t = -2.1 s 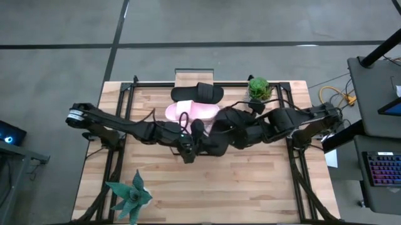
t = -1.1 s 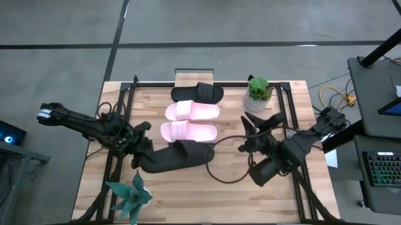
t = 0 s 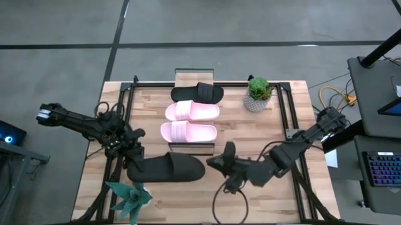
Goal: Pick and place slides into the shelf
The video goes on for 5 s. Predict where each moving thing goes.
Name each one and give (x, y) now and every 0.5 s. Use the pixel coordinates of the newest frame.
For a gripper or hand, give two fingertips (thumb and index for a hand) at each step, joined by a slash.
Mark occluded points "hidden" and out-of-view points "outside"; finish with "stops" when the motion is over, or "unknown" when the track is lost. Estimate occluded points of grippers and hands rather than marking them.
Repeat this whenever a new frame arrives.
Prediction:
black slide sandal: (166, 168) (171, 167) (176, 165) (179, 159) (181, 147) (184, 129) (188, 89) (192, 79) (196, 78) (200, 76) (200, 76)
robot's left gripper: (141, 171)/(141, 172) (144, 173)/(144, 174) (154, 171)/(153, 172) (157, 169)/(157, 170) (160, 157)/(158, 165) (148, 147)/(142, 161) (143, 134)/(139, 149) (146, 122)/(146, 138) (150, 118)/(150, 133) (150, 114)/(152, 129) (151, 114)/(152, 129)
robot's right gripper: (207, 162)/(206, 161) (197, 156)/(195, 150) (197, 160)/(194, 153) (196, 161)/(194, 157) (194, 152)/(194, 152) (196, 124)/(196, 124) (202, 85)/(202, 85) (210, 66)/(210, 66) (209, 64)/(209, 64) (210, 69)/(210, 69) (209, 71)/(209, 71)

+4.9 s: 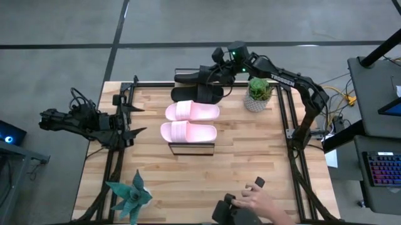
human hand: (246, 212)/(232, 201) (244, 210)/(230, 199) (242, 207)/(229, 196) (242, 207)/(233, 192) (245, 210)/(238, 195) (250, 218)/(245, 203) (251, 222)/(246, 214) (253, 224)/(247, 224) (255, 224)/(250, 224) (257, 224)/(252, 224) (258, 224)/(253, 219)
robot's right gripper: (209, 70)/(209, 70) (207, 68)/(207, 68) (207, 69)/(207, 68) (210, 69)/(208, 65) (212, 62)/(210, 56) (216, 66)/(215, 63) (215, 77)/(214, 77) (211, 88)/(211, 88) (216, 93)/(216, 93) (216, 95)/(214, 91) (218, 86)/(218, 81)

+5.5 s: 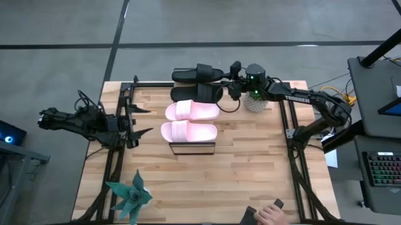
human hand: (258, 224)/(254, 214) (255, 224)/(250, 214) (252, 224)/(246, 214) (252, 224)/(245, 213) (251, 224)/(245, 213) (252, 224)/(246, 213) (256, 224)/(252, 216) (259, 224)/(255, 217) (255, 224)/(250, 215) (249, 222)/(242, 211) (242, 219)/(234, 207)
robot's right gripper: (220, 81)/(220, 76) (216, 78)/(216, 73) (216, 78)/(216, 77) (217, 77)/(217, 77) (218, 77)/(217, 76) (218, 79)/(217, 76) (222, 76)/(220, 71) (220, 78)/(220, 72) (212, 72)/(212, 72) (213, 71)/(213, 71) (205, 66)/(205, 64)

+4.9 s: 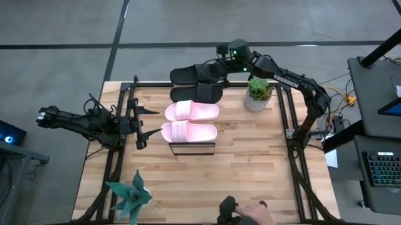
human hand: (244, 221)/(236, 209) (234, 209)/(225, 195) (231, 208)/(223, 194) (234, 210)/(226, 197) (245, 217)/(238, 208) (256, 224)/(251, 221) outside outside outside outside outside
robot's left gripper: (160, 113)/(162, 128) (160, 114)/(162, 128) (160, 113)/(163, 127) (161, 113)/(163, 127) (160, 108)/(164, 122) (160, 116)/(161, 120) (157, 114)/(157, 114) (154, 120)/(154, 120) stops
robot's right gripper: (208, 70)/(208, 69) (199, 59)/(199, 59) (199, 67)/(199, 67) (200, 69)/(200, 69) (205, 59)/(205, 59) (219, 67)/(219, 67) (228, 76)/(228, 76) (229, 81)/(229, 81) (229, 103)/(229, 103) (244, 123)/(244, 123) (253, 135)/(253, 135)

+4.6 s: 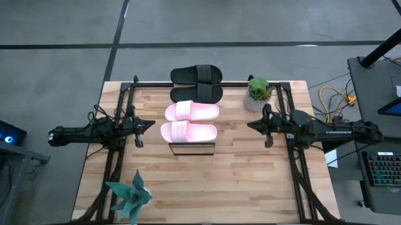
robot's left gripper: (155, 123)/(155, 123) (156, 124)/(156, 124) (156, 126)/(156, 126) (156, 129)/(156, 129) stops
robot's right gripper: (246, 124)/(246, 124) (253, 137)/(253, 137) stops

